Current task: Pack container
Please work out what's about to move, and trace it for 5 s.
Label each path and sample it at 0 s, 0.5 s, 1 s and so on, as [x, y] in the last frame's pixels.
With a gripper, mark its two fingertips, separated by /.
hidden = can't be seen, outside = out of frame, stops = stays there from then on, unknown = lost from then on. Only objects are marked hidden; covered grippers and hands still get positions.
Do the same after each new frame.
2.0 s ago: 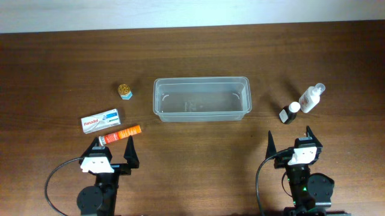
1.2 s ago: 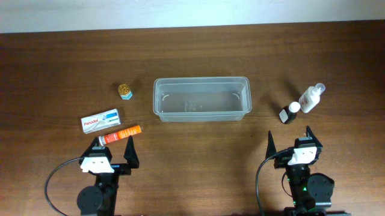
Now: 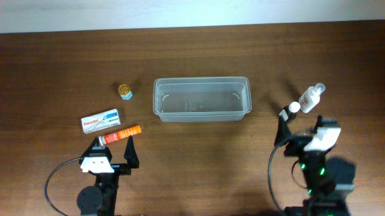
white spray bottle: [311, 98] [311, 98] [311, 98] [311, 98] [311, 98] [312, 97] [314, 92] [318, 80] [293, 79] [259, 84] [239, 88]
robot's right gripper: [282, 115]/[315, 116] [295, 72]/[329, 77] [310, 81]/[342, 91] [302, 86]/[330, 93] [300, 89]/[325, 92] [302, 92]/[318, 93] [307, 91]/[313, 92] [317, 71]/[323, 72] [279, 52]/[285, 53] [242, 66]/[247, 66] [233, 80]/[239, 80]

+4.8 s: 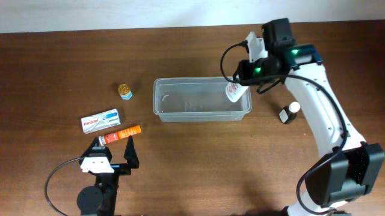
robot's right gripper: [234, 78]/[240, 77] [228, 86]/[234, 85] [230, 85]/[236, 85] [229, 88]/[235, 88] [231, 87]/[237, 87] [227, 87]/[241, 87] [227, 76]/[244, 76] [267, 75]/[295, 80] [281, 98]/[306, 102] [279, 110]/[301, 114] [282, 110]/[293, 112]

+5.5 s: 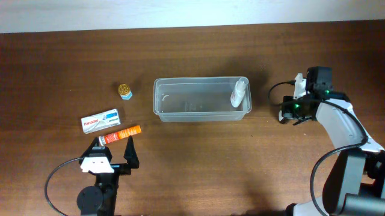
dark bottle with white cap: [288, 112] [291, 79] [255, 87] [227, 94] [228, 96] [230, 99] [231, 101] stops
robot's right gripper: [285, 110]/[289, 111] [289, 77]/[294, 78] [239, 84]/[244, 82] [223, 95]/[228, 94] [227, 98]/[232, 98] [227, 98]/[232, 98] [227, 98]/[232, 98] [226, 97]/[234, 97] [225, 91]/[235, 91] [230, 62]/[246, 62] [295, 46]/[331, 56]

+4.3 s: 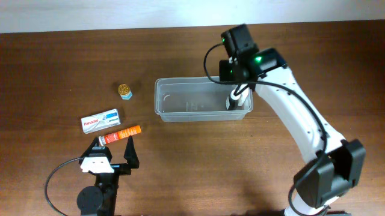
robot's left gripper: [98, 138]/[130, 137] [98, 138]/[130, 137] [98, 138]/[130, 137] [85, 134]/[118, 130] [69, 117]/[104, 110] [88, 109]/[116, 99] [98, 115]/[123, 107] [98, 109]/[121, 120] [88, 108]/[107, 123] [87, 108]/[107, 124] [90, 107]/[110, 123]
robot's right gripper: [227, 73]/[237, 72] [263, 45]/[296, 49] [318, 48]/[354, 62] stops

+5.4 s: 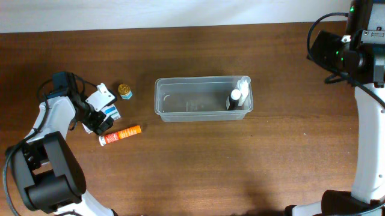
white Panadol box: [100, 118] [100, 118] [100, 118] [100, 118] [100, 118] [100, 118] [96, 117] [96, 116] [132, 105] [167, 94] [202, 87]
robot's left gripper: [94, 110]/[112, 126] [92, 103]/[110, 121] [96, 107]/[113, 125] [97, 108]/[118, 120] [95, 114]/[119, 109] [91, 112]/[116, 113] [96, 111]/[107, 113] [95, 110]/[106, 112] [106, 72]/[117, 75] [167, 61]/[176, 69] [203, 76]/[209, 90]

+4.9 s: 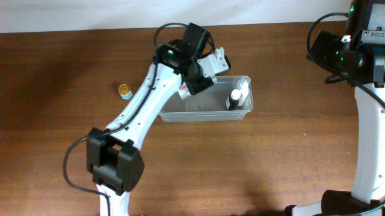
white Panadol box: [196, 85] [223, 92] [224, 90] [225, 87] [226, 88] [224, 88] [222, 88] stops
robot's left gripper: [201, 73]/[206, 85] [206, 88]/[210, 99] [208, 86]/[211, 97] [216, 66]/[221, 79] [230, 65]/[235, 81] [231, 65]/[236, 80] [231, 70]/[236, 82] [232, 73]/[232, 73] [232, 74]/[232, 74] [236, 81]/[236, 81] [236, 82]/[236, 82]

